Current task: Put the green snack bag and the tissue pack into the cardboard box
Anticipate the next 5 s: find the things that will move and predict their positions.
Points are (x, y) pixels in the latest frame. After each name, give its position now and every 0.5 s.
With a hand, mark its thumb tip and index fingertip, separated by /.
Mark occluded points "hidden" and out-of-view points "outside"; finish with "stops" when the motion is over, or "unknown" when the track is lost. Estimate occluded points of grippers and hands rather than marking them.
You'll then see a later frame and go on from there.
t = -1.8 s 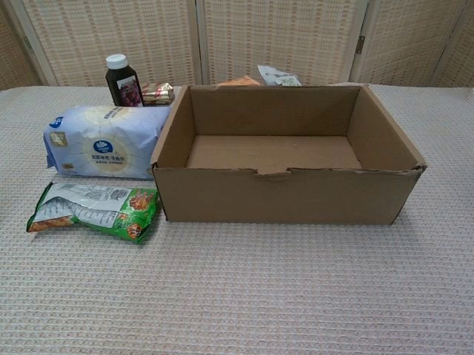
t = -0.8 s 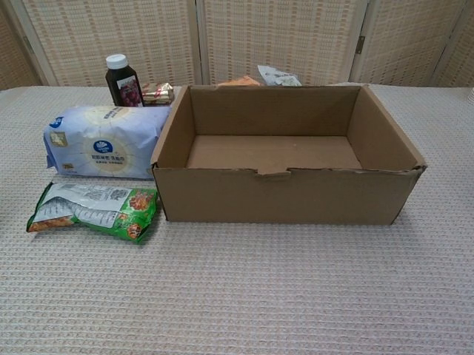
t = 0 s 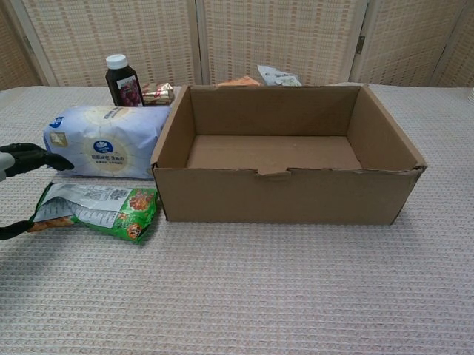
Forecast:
green snack bag: (94, 211) (94, 211) (94, 211) (94, 210) (88, 206) (71, 192) (51, 143) (49, 100) (126, 92) (208, 98) (236, 99)
five-fingered robot hand: (32, 223)/(73, 167) (58, 222)/(97, 170) (74, 224)/(111, 175) (77, 223)/(105, 185) (76, 220)/(92, 191) (63, 202)/(77, 171) (38, 152)/(53, 119) (35, 110)/(51, 74) (120, 102)/(134, 66) (201, 109)/(213, 75) (228, 109)/(241, 76)

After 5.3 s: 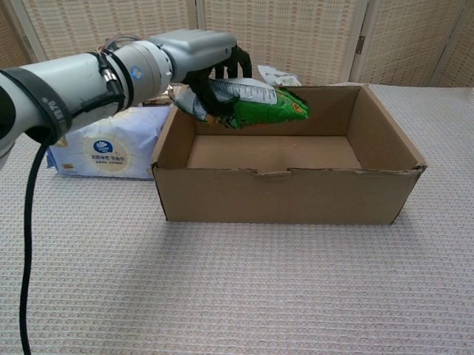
green snack bag: (241, 103) (241, 149) (235, 163) stops
light blue tissue pack: (107, 142) (107, 142) (107, 142) (107, 142) (107, 142) (104, 144) (96, 135) (87, 102) (111, 71) (163, 56) (228, 76)
five-fingered robot hand: (232, 112)/(248, 78) (198, 100)/(229, 33) (132, 99)/(167, 36) (82, 129)/(124, 76) (83, 144)/(123, 98) (85, 151)/(118, 110) (78, 142)/(107, 101) (67, 108)/(99, 63) (90, 79)/(124, 29) (140, 64)/(174, 12) (204, 84)/(236, 32)

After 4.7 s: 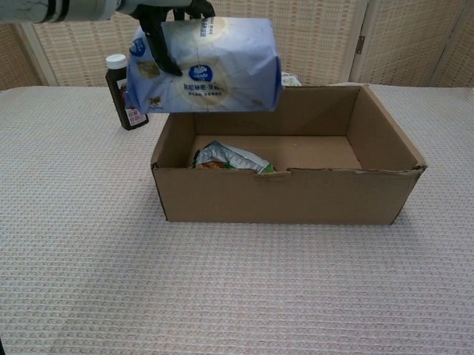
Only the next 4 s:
light blue tissue pack: (204, 66) (249, 85) (286, 106) (287, 127) (287, 130) stops
five-fingered robot hand: (181, 74)/(213, 21) (225, 93)/(255, 41) (258, 105)/(288, 52) (241, 85)/(276, 22) outside outside outside outside outside

